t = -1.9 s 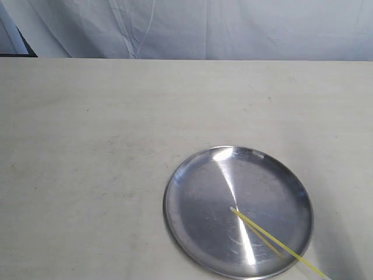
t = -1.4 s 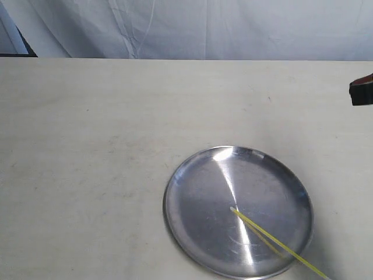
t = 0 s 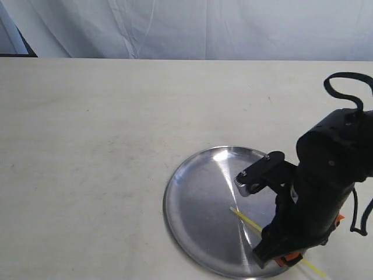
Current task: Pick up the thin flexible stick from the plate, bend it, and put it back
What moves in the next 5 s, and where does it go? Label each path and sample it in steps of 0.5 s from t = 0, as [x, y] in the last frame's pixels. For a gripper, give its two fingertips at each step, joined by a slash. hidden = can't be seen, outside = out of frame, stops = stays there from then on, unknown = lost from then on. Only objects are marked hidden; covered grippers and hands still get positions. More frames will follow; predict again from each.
thin yellow glow stick: [280, 244] [278, 234] [266, 192] [253, 205] [248, 210] [236, 184] [232, 178] [225, 173] [194, 171] [185, 168] [186, 154]
robot's left gripper: outside outside outside outside [96, 67]/[96, 67] [198, 58]/[198, 57] [205, 70]/[205, 70] [194, 109]/[210, 93] [193, 109]/[208, 95] [200, 101]/[201, 100] [201, 84]/[202, 83]
robot's right gripper: [276, 262]/[301, 239] [279, 254]/[281, 252] [260, 199]/[262, 197] [250, 246]/[252, 244] [233, 228]/[235, 226] [221, 191]/[223, 190] [218, 178]/[221, 178] [215, 171]/[218, 170] [174, 172]/[177, 171] [171, 170]/[175, 169] [167, 192]/[192, 180]

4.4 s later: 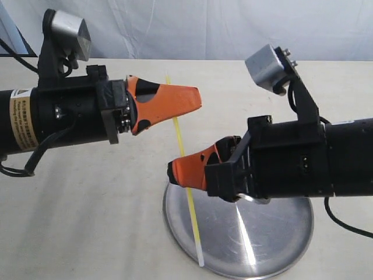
thin yellow glow stick: [185, 170] [186, 159] [190, 137] [202, 120] [196, 136] [200, 139] [208, 136] [191, 150] [190, 153] [197, 149] [200, 147]
robot's left gripper: [200, 102]/[201, 101] [201, 93]/[202, 93] [197, 80]/[198, 80] [199, 69]/[200, 69] [195, 94]/[196, 95] [209, 69]/[210, 70] [204, 114]/[205, 115] [192, 107]/[193, 108] [212, 73]/[212, 73] [190, 122]/[191, 122] [227, 80]/[228, 80]
robot's right gripper: [171, 171]/[173, 170] [166, 184]/[195, 172] [162, 220]/[164, 219] [196, 181]/[197, 181] [172, 185]/[173, 184] [174, 199]/[175, 198] [205, 177]/[206, 176] [166, 206]/[167, 205] [197, 197]/[198, 196] [181, 179]/[183, 178] [190, 207]/[191, 207]

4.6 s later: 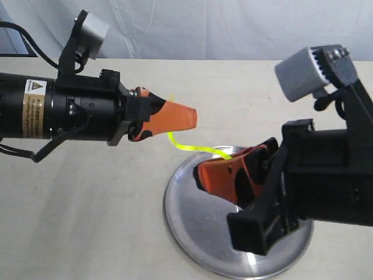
thin yellow glow stick: [198, 148] [201, 147] [211, 147] [228, 165] [236, 195] [235, 207] [235, 213] stops
robot's left gripper: [197, 122]/[198, 121] [216, 98]/[217, 98] [221, 116]/[222, 115] [213, 87]/[232, 91] outside outside outside outside outside outside outside
robot's right gripper: [198, 173]/[199, 173] [174, 215]/[175, 214] [206, 169]/[207, 168] [258, 204]/[259, 203] [251, 233]/[252, 232] [243, 217]/[251, 211] [293, 140]/[294, 140] [335, 121]/[335, 121] outside outside outside

